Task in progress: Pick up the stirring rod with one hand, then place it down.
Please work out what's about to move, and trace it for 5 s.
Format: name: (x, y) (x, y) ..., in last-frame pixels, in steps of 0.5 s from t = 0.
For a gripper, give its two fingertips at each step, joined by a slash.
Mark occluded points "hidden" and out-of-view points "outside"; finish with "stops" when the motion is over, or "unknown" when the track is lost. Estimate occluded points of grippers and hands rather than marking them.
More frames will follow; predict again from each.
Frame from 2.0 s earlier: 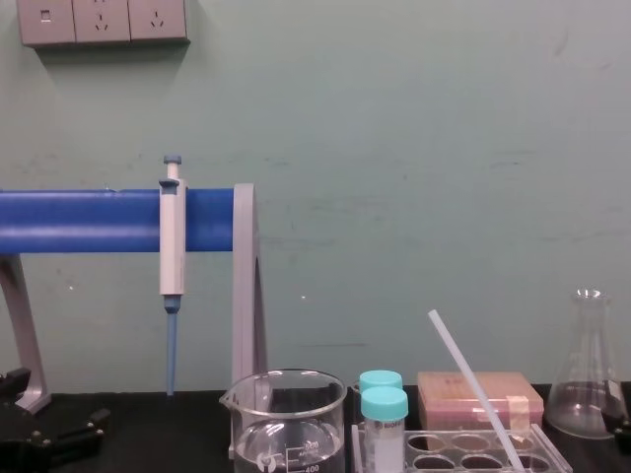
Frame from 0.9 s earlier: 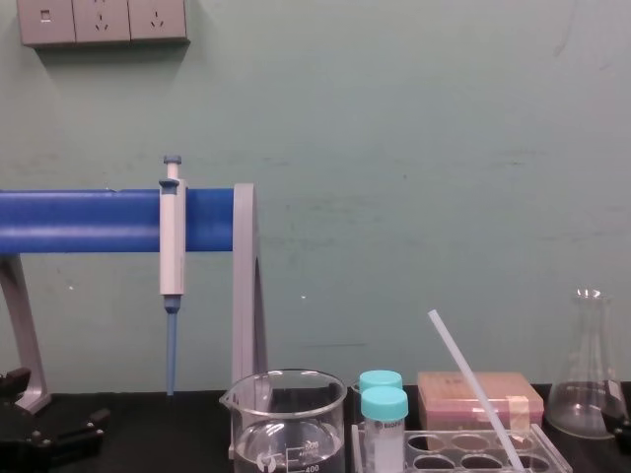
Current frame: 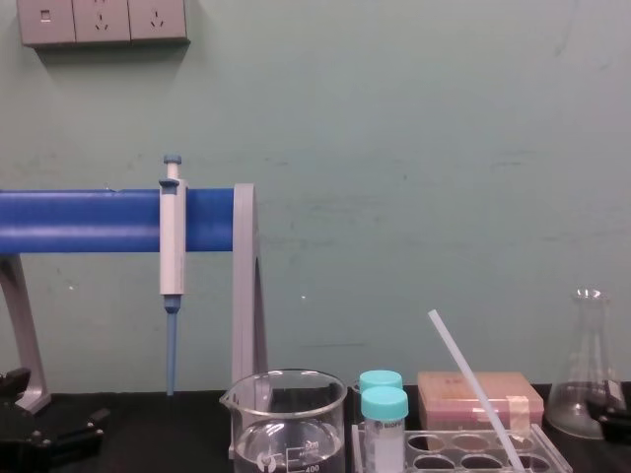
white plastic stirring rod: (490, 415) (490, 415) (490, 415) (490, 415) (490, 415) (490, 415) (493, 413) (503, 411) (507, 399) (526, 369) (557, 328)
right black gripper: (590, 408)/(629, 355) (506, 371)/(566, 312) (464, 369)/(516, 317) (443, 370)/(491, 322) (439, 374)/(484, 330) (439, 374)/(483, 332) (446, 367)/(475, 338) (459, 359)/(471, 348) (465, 346)/(473, 339) (485, 312)/(494, 306) (516, 266)/(527, 260)

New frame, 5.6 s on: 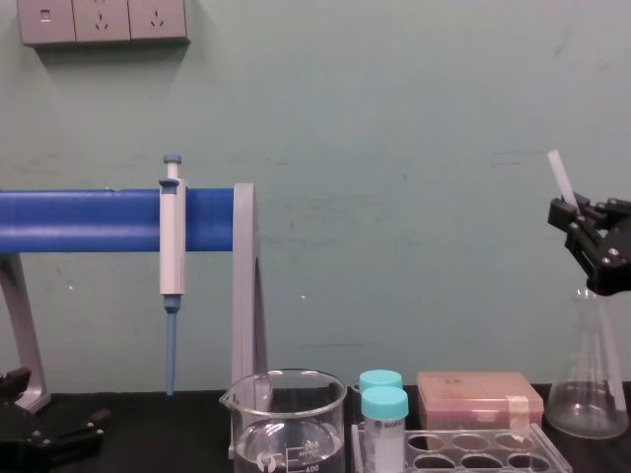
white plastic stirring rod: (594, 279) (602, 304) (602, 305) (601, 305) (601, 305) (601, 305) (601, 305) (601, 305) (601, 305) (586, 304) (557, 304)
right black gripper: (554, 211)/(566, 204) (561, 235)/(573, 227) (563, 236)/(575, 230) (562, 236)/(574, 230) (561, 236)/(573, 230) (561, 236)/(573, 230) (561, 236)/(573, 230) (561, 236)/(573, 230) (561, 236)/(573, 230) (545, 237)/(556, 230) (513, 240)/(525, 232)

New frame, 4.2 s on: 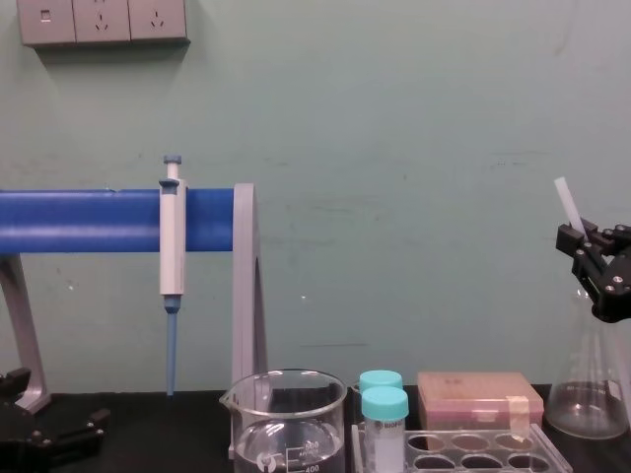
white plastic stirring rod: (601, 305) (576, 303) (538, 309) (498, 322) (485, 344) (486, 374) (495, 392) (498, 397) (492, 407) (488, 415) (488, 415)
right black gripper: (561, 236)/(573, 230) (534, 237)/(545, 230) (495, 246)/(506, 238) (455, 261)/(465, 253) (442, 285)/(453, 277) (442, 315)/(453, 307) (452, 335)/(463, 327) (456, 339)/(466, 332) (449, 340)/(464, 326) (438, 347)/(469, 318) (464, 352)/(506, 316)

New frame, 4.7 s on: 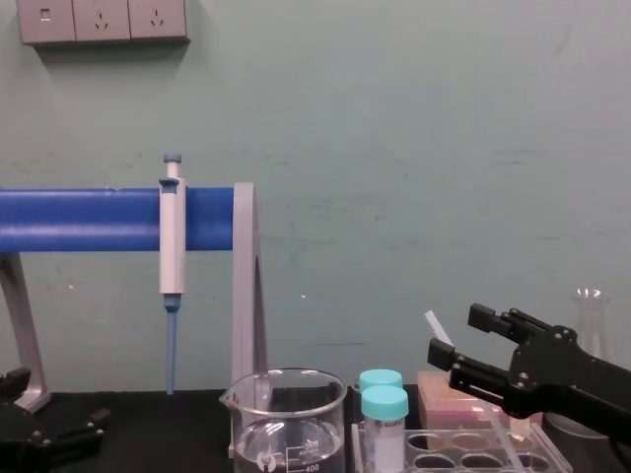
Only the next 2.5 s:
right black gripper: (433, 351)/(472, 314) (485, 353)/(529, 317) (537, 354)/(586, 319) (579, 356)/(629, 322) (581, 360)/(629, 327) (582, 364)/(629, 331)

